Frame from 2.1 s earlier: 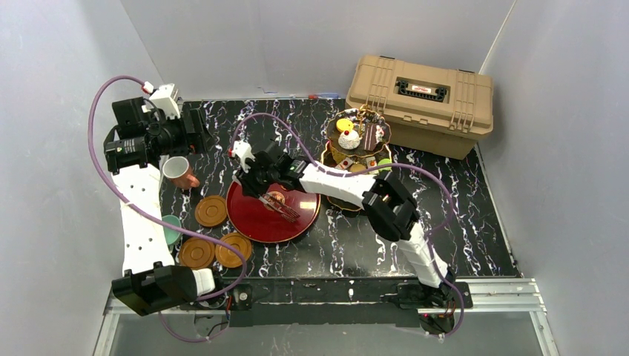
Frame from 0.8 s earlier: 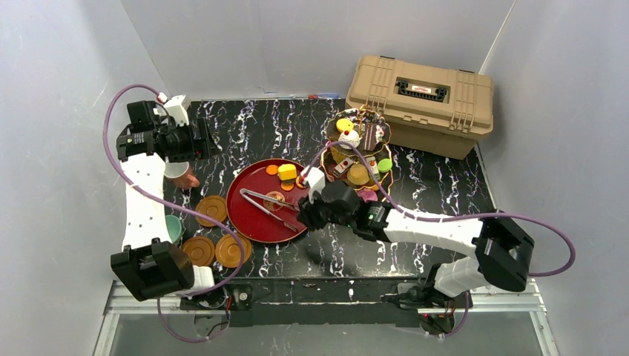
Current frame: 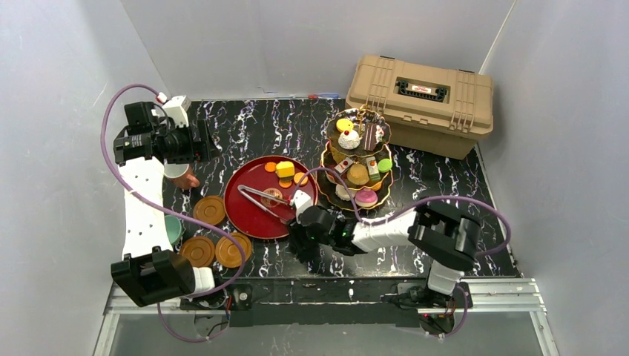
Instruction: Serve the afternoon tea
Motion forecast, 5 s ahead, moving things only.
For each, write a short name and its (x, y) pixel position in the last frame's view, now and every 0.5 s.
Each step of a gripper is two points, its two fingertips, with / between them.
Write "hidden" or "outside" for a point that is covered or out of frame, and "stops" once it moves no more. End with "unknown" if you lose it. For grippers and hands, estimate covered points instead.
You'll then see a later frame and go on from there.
round red tray: (270, 197) (257, 175) (248, 162) stops
metal tongs: (266, 202) (254, 180) (247, 167) stops
three-tier dessert stand: (356, 160) (356, 160) (356, 160) (356, 160) (356, 160) (356, 160) (355, 160) (347, 156) (334, 147) stops
robot's right gripper: (289, 238)/(299, 230) (269, 206)/(281, 200) (260, 188)/(279, 176) (306, 115)/(338, 103) (343, 111)/(369, 105) (350, 108)/(367, 104) (358, 104)/(358, 104) (349, 100)/(349, 100) (337, 93)/(337, 93) (324, 84)/(339, 81) (265, 127)/(297, 106)

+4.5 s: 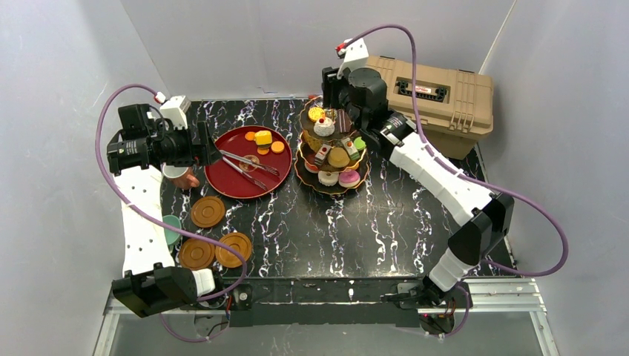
brown wooden coaster: (233, 250) (233, 250) (233, 250) (233, 250) (244, 249) (284, 247) (309, 246) stops
brown wooden coaster: (207, 211) (207, 211) (207, 211) (207, 211) (207, 211) (207, 211) (207, 211) (207, 211) (207, 211) (211, 212) (247, 220)
robot's left gripper: (195, 156)/(221, 155) (181, 146)/(209, 143) (166, 168)/(194, 166) (164, 191)/(192, 192) (167, 193)/(194, 195) (183, 204)/(207, 208) (190, 200)/(213, 205) (173, 191)/(198, 194) (155, 197)/(180, 201) (155, 202)/(180, 208) (158, 207)/(181, 215)
robot's right gripper: (323, 83)/(341, 79) (259, 141)/(289, 118) (256, 238)/(275, 216) (242, 254)/(258, 234) (244, 245)/(258, 228) (298, 243)/(313, 229) (315, 222)/(332, 210) (225, 207)/(243, 191) (213, 209)/(228, 193) (220, 209)/(232, 193) (257, 218)/(268, 203)

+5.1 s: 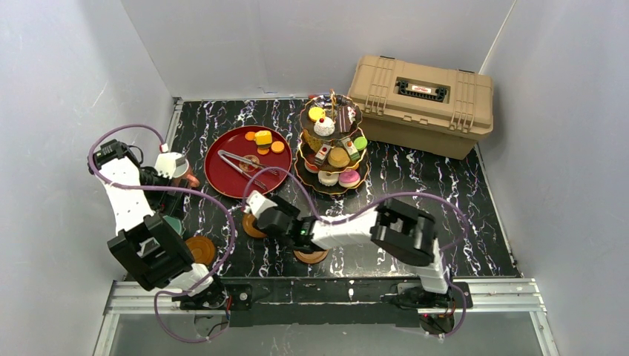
mint green teacup: (167, 230) (167, 230) (167, 230) (168, 230) (176, 225) (194, 209) (212, 190) (214, 189) (214, 190) (215, 190) (222, 193)
robot's left gripper: (160, 210)/(182, 218) (160, 223)/(182, 230) (146, 224)/(163, 231) (156, 225)/(165, 228) (168, 231)/(170, 231) (180, 209)/(182, 209) (203, 194)/(204, 193) (205, 199)/(206, 198) stops
robot's right gripper: (272, 220)/(283, 206) (293, 217)/(308, 202) (282, 211)/(299, 197) (284, 212)/(299, 199) (286, 211)/(302, 199) (280, 209)/(298, 196) (254, 219)/(270, 198) (231, 214)/(241, 193) (224, 212)/(231, 196) (226, 207)/(231, 196) (225, 209)/(229, 201)

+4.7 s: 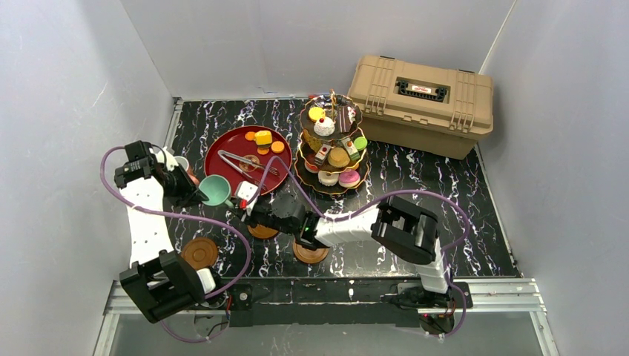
mint green teacup: (215, 191) (229, 195) (242, 199) (258, 204) (304, 218) (309, 233) (309, 236) stops
robot's left gripper: (206, 200)/(207, 199) (206, 201)/(207, 200) (201, 208)/(220, 194) (184, 182)/(211, 172) (165, 172)/(197, 167) stops
robot's right gripper: (227, 206)/(228, 202) (226, 207)/(228, 203) (231, 206)/(232, 203) (269, 217)/(270, 214) (316, 232)/(318, 230) (320, 243)/(322, 241) (319, 245)/(320, 242) (320, 250)/(322, 246) (323, 258)/(329, 246) (320, 258)/(326, 247) (315, 255)/(321, 244)

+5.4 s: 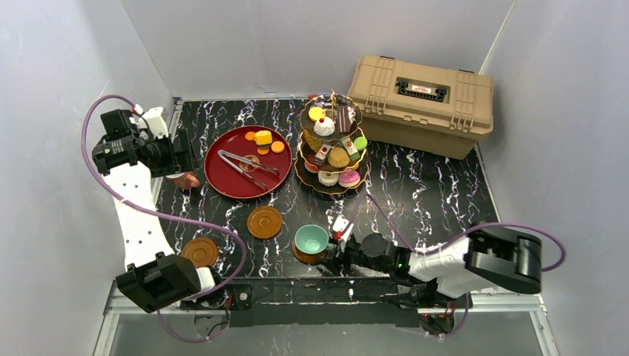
pink mug with white interior: (180, 172) (180, 172) (180, 172) (180, 172) (184, 167) (187, 169) (194, 177) (201, 184) (214, 193) (230, 203) (244, 207)
robot's left gripper: (168, 172)/(199, 166) (161, 162)/(193, 156) (154, 167)/(177, 160) (161, 175)/(174, 171) (172, 171)/(173, 170) (172, 173)/(174, 172) (187, 186)/(189, 186) (190, 191)/(192, 191) (189, 191)/(190, 191) (180, 191)/(210, 187) (176, 178)/(207, 174)
robot's right gripper: (316, 258)/(325, 240) (316, 244)/(332, 220) (281, 196)/(303, 179) (281, 207)/(301, 189) (282, 207)/(301, 190) (255, 208)/(268, 185) (219, 221)/(226, 195) (214, 214)/(222, 190) (213, 204)/(214, 199) (225, 216)/(226, 212) (259, 208)/(260, 204)

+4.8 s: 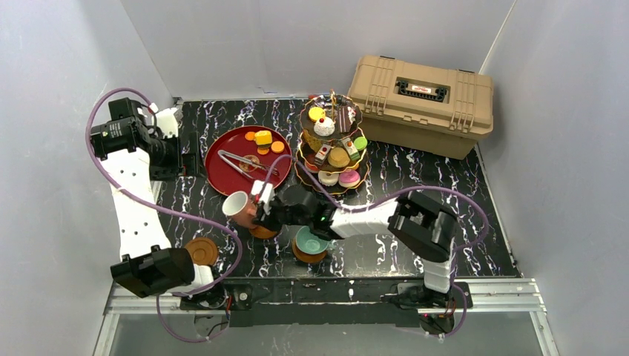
pink mug with white interior: (242, 209) (249, 203) (253, 203) (255, 208) (255, 208) (260, 212) stops
robot's left gripper: (175, 179)/(207, 175) (176, 177)/(207, 172) (173, 175)/(204, 170) (173, 175)/(203, 170) (172, 175)/(203, 169) (171, 174)/(202, 169) (171, 174)/(202, 169) (178, 176)/(207, 171) (196, 179)/(221, 176) (207, 182)/(229, 178) (209, 177)/(231, 174)
robot's right gripper: (251, 219)/(252, 216) (259, 209)/(260, 205) (263, 214)/(265, 210) (266, 218)/(267, 215) (266, 218)/(267, 215) (269, 227)/(273, 216) (267, 223)/(273, 205) (290, 200)/(307, 177) (390, 170)/(418, 174) (430, 180)/(456, 191) (424, 177)/(450, 185)

